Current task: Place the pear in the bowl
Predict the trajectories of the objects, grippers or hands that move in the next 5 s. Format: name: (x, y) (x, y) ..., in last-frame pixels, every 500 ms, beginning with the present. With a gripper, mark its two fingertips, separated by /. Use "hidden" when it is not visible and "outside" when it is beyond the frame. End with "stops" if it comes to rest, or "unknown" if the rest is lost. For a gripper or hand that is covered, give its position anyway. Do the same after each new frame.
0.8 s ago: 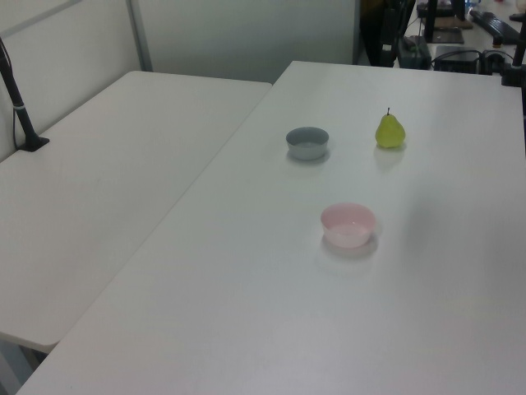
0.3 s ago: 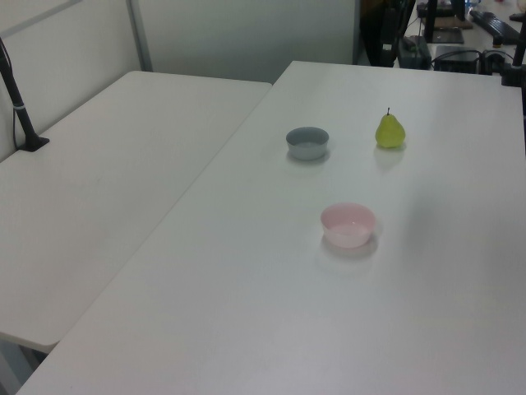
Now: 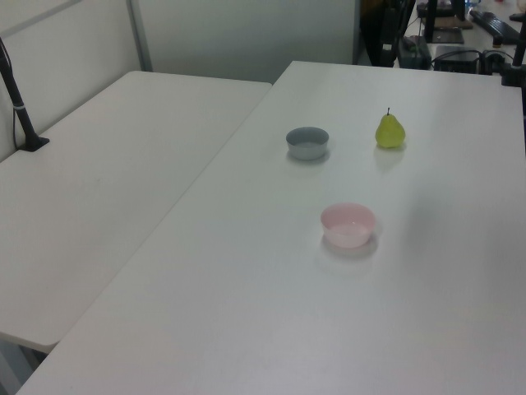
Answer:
green pear: (390, 132) (390, 132) (390, 132) (390, 132) (390, 132) (390, 132) (390, 132) (390, 132) (390, 133) (390, 127) (396, 90)
gripper: (392, 50)/(385, 61) (393, 50)/(386, 61) (394, 41)/(394, 55) (407, 24)/(409, 41) (415, 30)/(415, 47) (412, 64)/(411, 80) (404, 92)/(402, 107) (394, 115)/(391, 130) (392, 125)/(389, 138) (391, 123)/(389, 133) (397, 84)/(396, 93)

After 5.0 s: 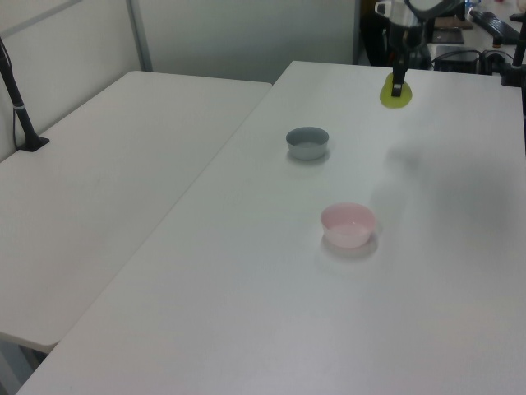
green pear: (395, 91) (402, 62) (388, 62) (374, 102) (357, 152) (348, 194) (346, 213) (347, 221) stops
gripper: (397, 85)/(396, 95) (405, 58)/(402, 66) (390, 55)/(386, 64) (376, 91)/(374, 99) (360, 149)/(359, 161) (347, 190)/(346, 203) (345, 209)/(345, 223) (344, 201)/(342, 221) (348, 140)/(343, 159) (381, 75)/(372, 92) (396, 49)/(387, 65)

